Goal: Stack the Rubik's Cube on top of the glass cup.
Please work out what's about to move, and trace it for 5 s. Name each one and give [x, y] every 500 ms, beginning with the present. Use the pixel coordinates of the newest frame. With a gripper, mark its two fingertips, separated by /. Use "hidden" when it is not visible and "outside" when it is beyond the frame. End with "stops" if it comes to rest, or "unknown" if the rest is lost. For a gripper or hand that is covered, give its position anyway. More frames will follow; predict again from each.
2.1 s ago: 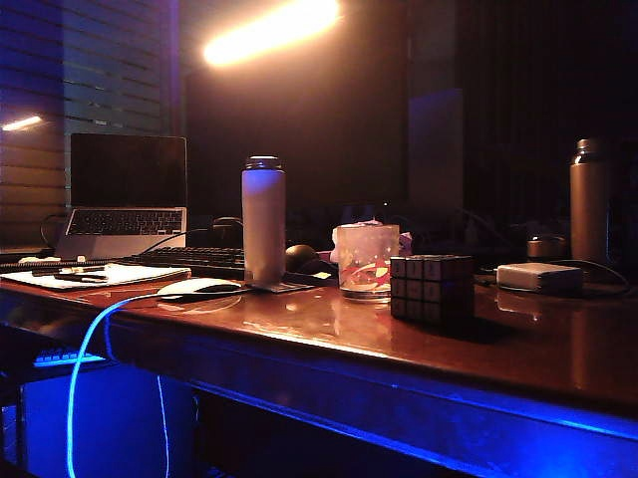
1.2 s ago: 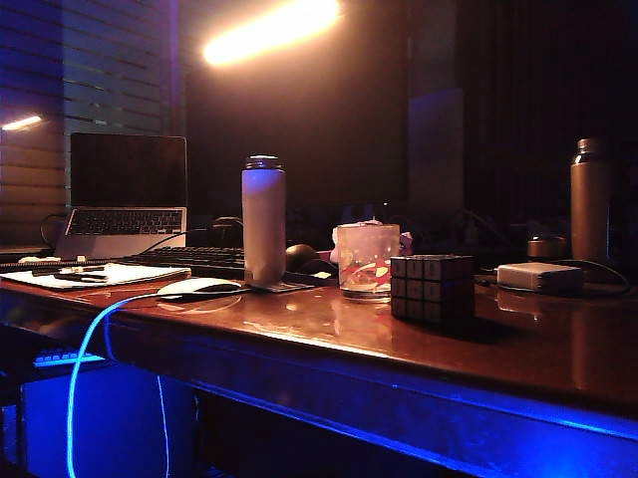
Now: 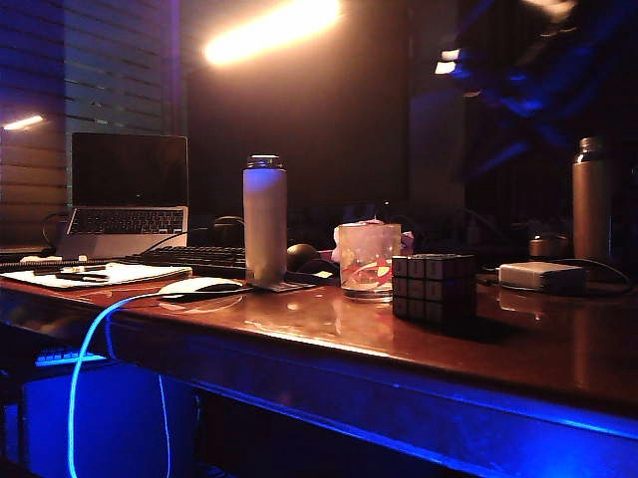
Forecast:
Rubik's Cube: [433, 289] [433, 289] [433, 289] [433, 289] [436, 288] [421, 241] [398, 169] [380, 181] [376, 196] [373, 209] [372, 212]
black robot gripper: [462, 180]/[471, 176] [435, 202]/[459, 196] [408, 224]/[448, 217] [404, 254]/[442, 247] [413, 284]/[445, 270] [400, 246]/[433, 230] [377, 173]/[412, 158] [360, 183]/[395, 169] [356, 198]/[390, 183] [353, 210]/[389, 196] [353, 206]/[398, 198]

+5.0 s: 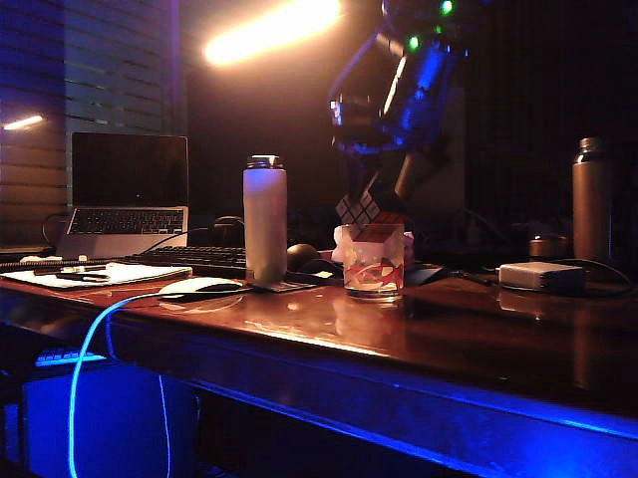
black robot gripper: [353, 206]/[399, 198] [363, 113]/[383, 110] outside outside outside outside outside outside outside outside outside

